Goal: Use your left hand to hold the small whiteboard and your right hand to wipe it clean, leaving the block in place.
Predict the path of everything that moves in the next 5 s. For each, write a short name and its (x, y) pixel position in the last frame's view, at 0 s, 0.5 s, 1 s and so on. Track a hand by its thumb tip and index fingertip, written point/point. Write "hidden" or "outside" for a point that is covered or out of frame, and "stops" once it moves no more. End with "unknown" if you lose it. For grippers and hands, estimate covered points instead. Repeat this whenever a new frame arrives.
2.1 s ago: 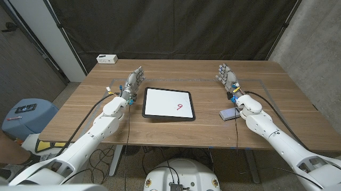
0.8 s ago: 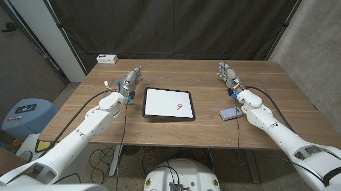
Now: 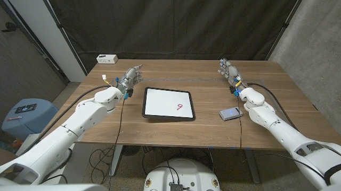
left robot hand: (142, 65)/(141, 72) (142, 66)/(141, 75) (142, 69)/(140, 80) (140, 71)/(140, 82) (138, 73)/(137, 83) (136, 76)/(135, 84) (136, 77)/(136, 86) (135, 77)/(137, 88) (135, 77)/(138, 89) (136, 78)/(140, 90) (137, 79)/(142, 92)

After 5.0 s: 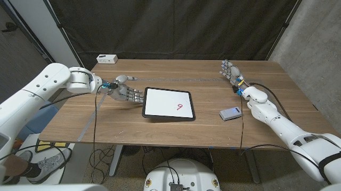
left robot hand: (137, 79)/(142, 92) (138, 81)/(143, 94) (139, 83)/(143, 96) (141, 85)/(144, 97) (144, 85)/(145, 98) (146, 86)/(146, 98) (148, 87)/(147, 98) (149, 88)/(147, 99) (150, 89)/(148, 99) (151, 90)/(148, 99) (153, 92)/(149, 99)
right robot hand: (220, 72)/(222, 62) (221, 72)/(224, 62) (223, 72)/(225, 62) (224, 72)/(227, 62) (226, 73)/(228, 62) (227, 73)/(229, 63) (228, 74)/(231, 63) (229, 74)/(232, 64) stops

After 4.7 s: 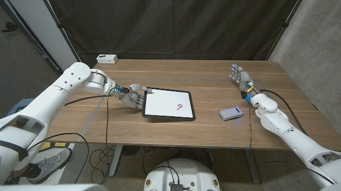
small black-framed whiteboard: (168, 103) (168, 103) (169, 103) (169, 103) (168, 101) (168, 99) (167, 98) (165, 97) (164, 96) stops
left robot hand: (152, 91)/(149, 99) (153, 93)/(149, 99) (154, 94)/(150, 99) (155, 94)/(150, 98) (154, 93)/(150, 97) (154, 92)/(149, 95) (153, 90)/(149, 93) (153, 88)/(148, 91) (153, 85)/(148, 89) stops

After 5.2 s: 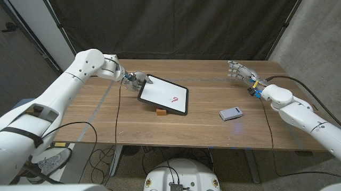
right robot hand: (228, 75)/(229, 62) (227, 76)/(225, 62) (228, 79)/(225, 63) (230, 80)/(224, 65) (228, 83)/(223, 69) (230, 88)/(225, 74) (234, 93)/(226, 79) (238, 99)/(227, 83) (239, 103)/(226, 88) (239, 107)/(226, 92) (239, 109)/(225, 94)

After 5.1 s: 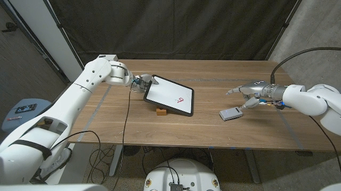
right robot hand: (239, 109)/(225, 94) (239, 111)/(224, 96) (237, 112)/(222, 97) (236, 114)/(221, 99) (236, 116)/(221, 100) (235, 117)/(221, 102) (235, 117)/(220, 103) stops

